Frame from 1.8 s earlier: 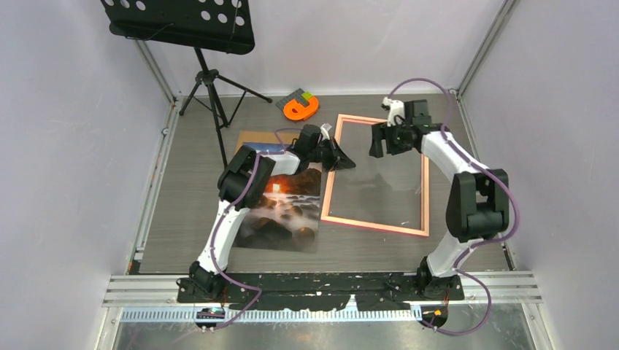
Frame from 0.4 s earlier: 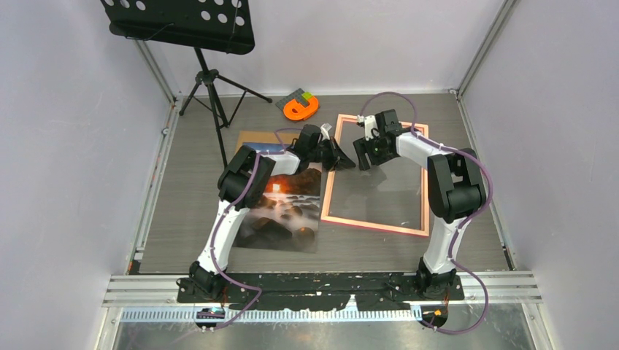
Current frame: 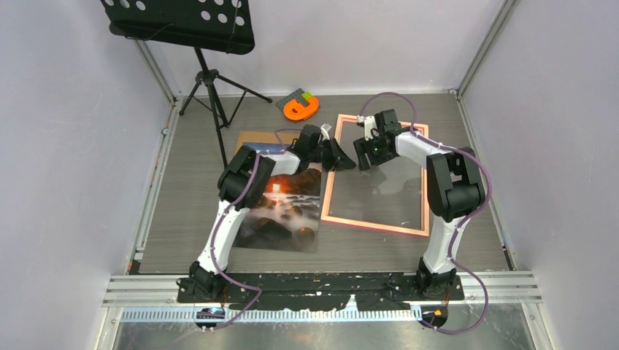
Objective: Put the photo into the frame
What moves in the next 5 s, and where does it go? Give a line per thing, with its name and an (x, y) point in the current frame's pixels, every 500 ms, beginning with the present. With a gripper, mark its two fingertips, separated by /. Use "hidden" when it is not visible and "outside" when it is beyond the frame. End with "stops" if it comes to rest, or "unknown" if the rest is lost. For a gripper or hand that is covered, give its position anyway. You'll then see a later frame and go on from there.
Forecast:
robot's left gripper: (355, 166)/(356, 165) (352, 166)/(358, 161) (348, 168)/(356, 162) (342, 168)/(352, 162) (331, 162)/(341, 156) (322, 152)/(333, 147) (306, 136)/(318, 139) (274, 150)/(295, 166) (251, 161)/(274, 180) (246, 167)/(269, 186) (242, 167)/(266, 185)
robot's right gripper: (361, 169)/(376, 162) (362, 169)/(377, 163) (361, 169)/(376, 163) (361, 169)/(376, 163) (361, 169)/(376, 163) (361, 169)/(377, 163) (363, 161)/(384, 154) (403, 158)/(428, 156) (414, 175)/(433, 174) (418, 179)/(426, 179) (422, 177)/(427, 176)

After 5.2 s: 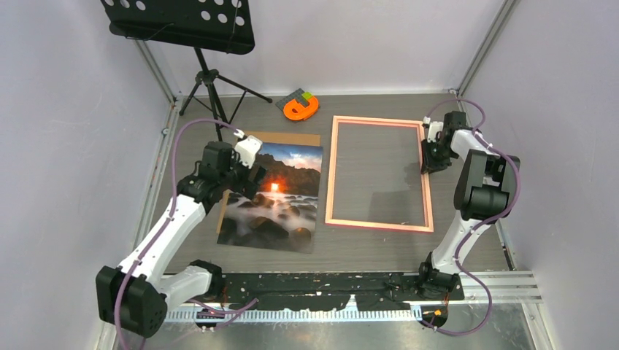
robot's left gripper: (233, 169)/(258, 184) (213, 180)/(239, 188) (213, 187)/(238, 192) (218, 190)/(242, 193) (224, 193)/(247, 194) (225, 194)/(247, 194) (225, 194)/(248, 194) (227, 197)/(249, 196) stops
robot's right gripper: (423, 173)/(428, 172) (422, 170)/(432, 169) (398, 152)/(419, 147) (335, 168)/(351, 159) (308, 182)/(322, 176) (311, 189)/(325, 184) (314, 189)/(328, 184) (310, 188)/(324, 185) (308, 186)/(322, 184) stops

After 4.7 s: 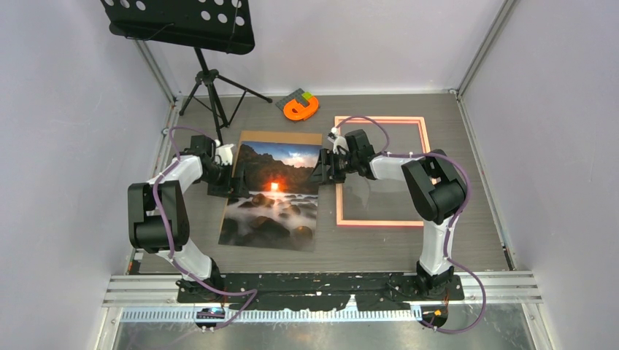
robot's left gripper: (230, 196)/(249, 196) (236, 196)/(254, 196) (245, 197)/(262, 199) stops

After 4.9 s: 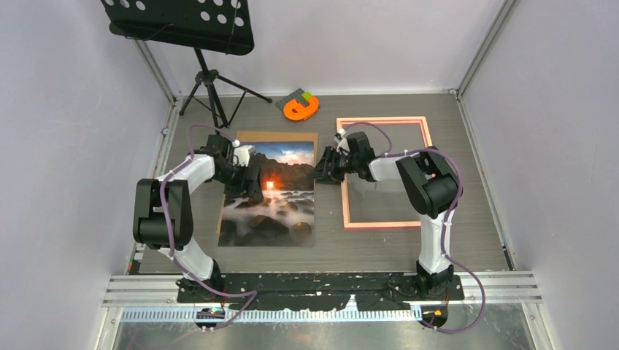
sunset landscape photo: (270, 193) (270, 193) (270, 193) (270, 193) (270, 193) (273, 193) (277, 190) (282, 187) (288, 183) (299, 177) (314, 151)
robot's left gripper: (247, 197)/(263, 199) (254, 196)/(270, 200) (229, 196)/(249, 199) (222, 207)/(243, 210) (224, 209)/(245, 211) (227, 208)/(247, 210) (233, 208)/(252, 208) (242, 206)/(260, 207) (247, 203)/(265, 204) (243, 193)/(263, 196) (243, 167)/(266, 170)
robot's right gripper: (309, 177)/(316, 181) (309, 178)/(316, 181) (309, 178)/(317, 181) (309, 178)/(317, 181) (309, 178)/(317, 182) (309, 178)/(316, 182) (309, 178)/(316, 182) (309, 178)/(314, 182) (312, 179)/(314, 180) (324, 175)/(324, 175) (330, 156)/(331, 156)

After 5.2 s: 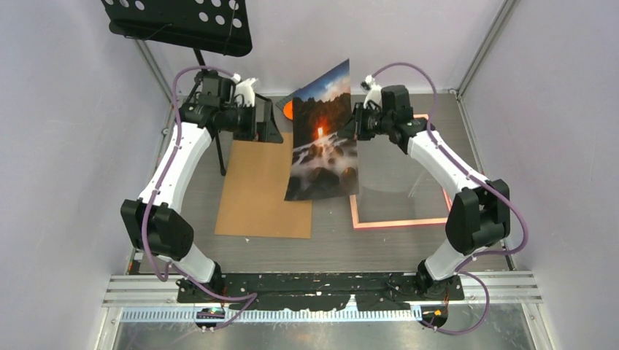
sunset landscape photo: (322, 137) (373, 99) (405, 96) (389, 111) (381, 135) (372, 159) (367, 164) (363, 163) stops
robot's left gripper: (261, 138)/(283, 140) (285, 121)/(306, 119) (297, 121)/(317, 119) (299, 126)/(320, 123) (293, 154)/(313, 143) (296, 154)/(312, 136) (306, 157)/(317, 137) (315, 154)/(325, 137) (322, 157)/(329, 145) (327, 156)/(329, 152) (327, 156)/(327, 156)
robot's right gripper: (339, 134)/(339, 134) (387, 103)/(388, 103) (430, 108)/(431, 107) (396, 138)/(396, 138) (364, 164)/(364, 163) (351, 174)/(352, 173) (342, 172)/(343, 171) (336, 173)/(337, 172) (334, 174)/(335, 173) (332, 175)/(337, 171) (333, 165)/(351, 154)

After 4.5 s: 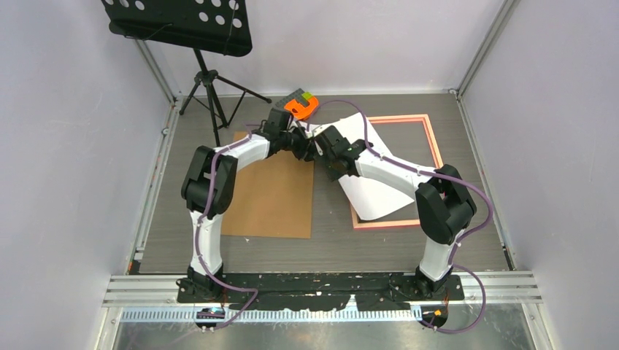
sunset landscape photo: (362, 164) (360, 163) (359, 162) (361, 168) (361, 169) (361, 170) (360, 169) (362, 170) (366, 171) (368, 175) (370, 178)
pink wooden picture frame: (395, 171) (395, 171) (395, 171) (395, 171) (395, 171) (395, 171) (393, 171) (387, 171) (379, 172) (372, 177) (371, 178)
robot's left gripper: (327, 156)/(329, 153) (326, 156)/(327, 156) (325, 147)/(326, 147) (322, 157)/(323, 157) (322, 157)/(322, 157) (322, 158)/(322, 157) (323, 155)/(323, 155) (325, 157)/(325, 157) (332, 152)/(332, 152) (334, 164)/(335, 163) (335, 166)/(335, 166)
robot's right gripper: (332, 175)/(337, 171) (335, 163)/(353, 152) (394, 150)/(415, 147) (425, 157)/(445, 158) (432, 162)/(447, 163) (438, 164)/(448, 165) (439, 165)/(443, 165) (434, 165)/(438, 165) (423, 164)/(426, 164) (415, 169)/(418, 168) (413, 170)/(417, 170)

